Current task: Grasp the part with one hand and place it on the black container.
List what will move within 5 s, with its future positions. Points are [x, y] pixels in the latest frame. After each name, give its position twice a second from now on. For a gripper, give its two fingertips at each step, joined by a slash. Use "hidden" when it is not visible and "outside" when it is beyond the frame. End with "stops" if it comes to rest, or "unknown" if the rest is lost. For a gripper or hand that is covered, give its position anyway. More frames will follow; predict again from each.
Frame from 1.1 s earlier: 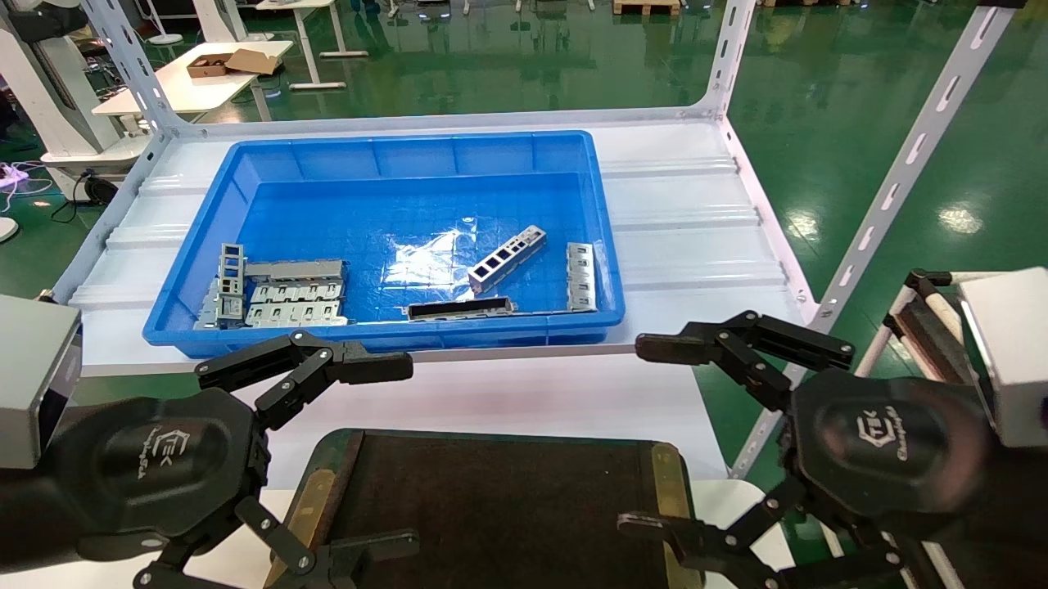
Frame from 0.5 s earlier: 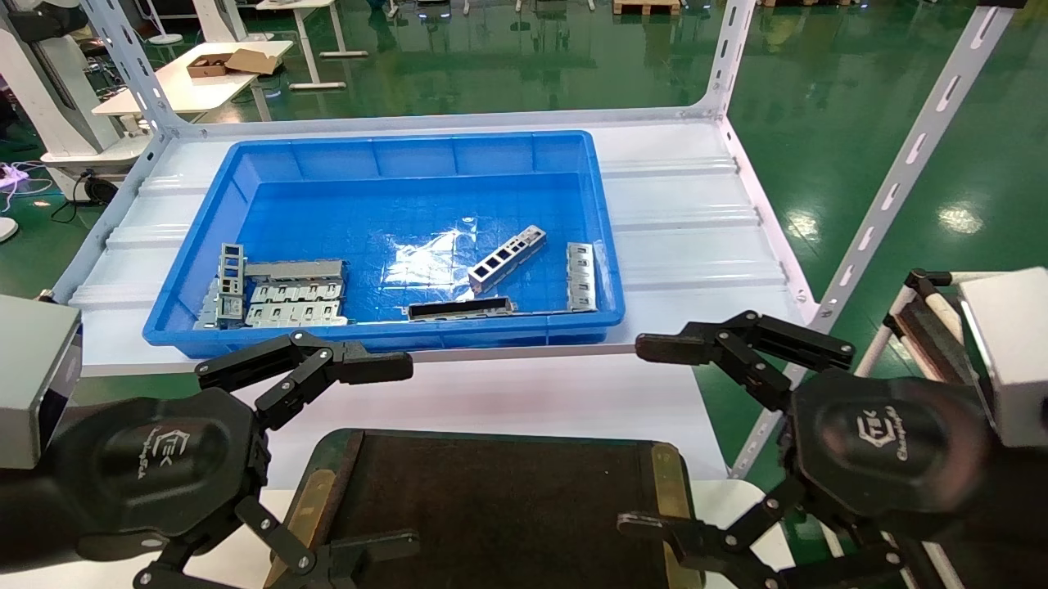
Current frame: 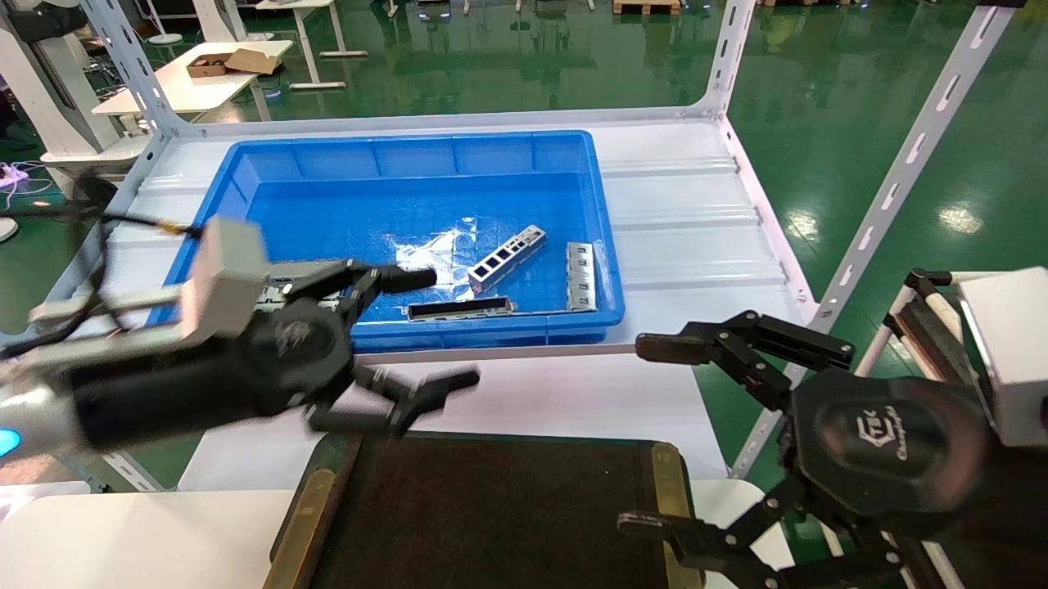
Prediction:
perforated metal bracket: [506, 259] [506, 259] [506, 259] [506, 259] [506, 258] [512, 253] [557, 200] [579, 340] [561, 524] [536, 515] [532, 483]
robot's left gripper: [462, 365]/[430, 285] [511, 269]/[469, 220] [528, 263]/[486, 224] [520, 271]/[482, 239] [511, 273]/[485, 253] [513, 254]/[502, 246] [545, 220]/[536, 212] [548, 363]/[542, 351] [535, 530]/[526, 521] [532, 519]/[522, 517] [527, 484]/[518, 486]
robot's right gripper: [633, 518]/[635, 339] [633, 518]/[635, 339] [633, 518]/[635, 340] [625, 505]/[628, 347] [607, 467]/[610, 371] [599, 431]/[601, 401] [599, 420]/[599, 411] stops

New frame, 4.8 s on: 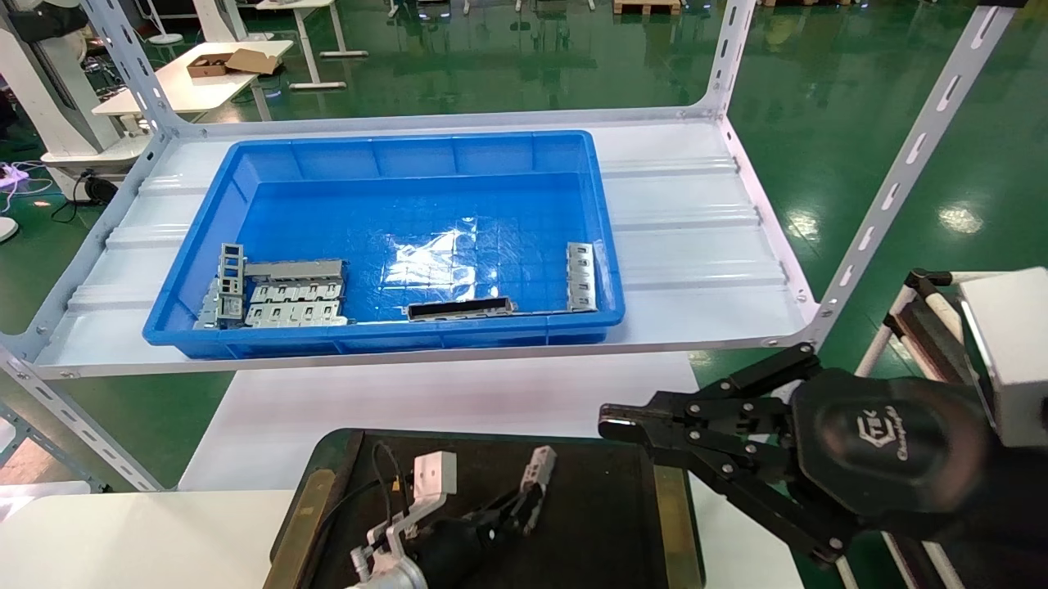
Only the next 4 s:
robot's left gripper: [529, 495]/[520, 496] [528, 483]/[519, 485] [533, 489]/[523, 491] [541, 486]/[524, 488] [542, 492]/[506, 486] [522, 520]/[476, 490] [495, 525]/[455, 471] [472, 499]/[440, 424] [466, 473]/[435, 384]
robot's right gripper: [598, 420]/[599, 411] [598, 420]/[599, 411] [599, 420]/[599, 411] [600, 438]/[602, 395] [611, 478]/[614, 364] [628, 510]/[631, 344] [633, 518]/[635, 339] stops

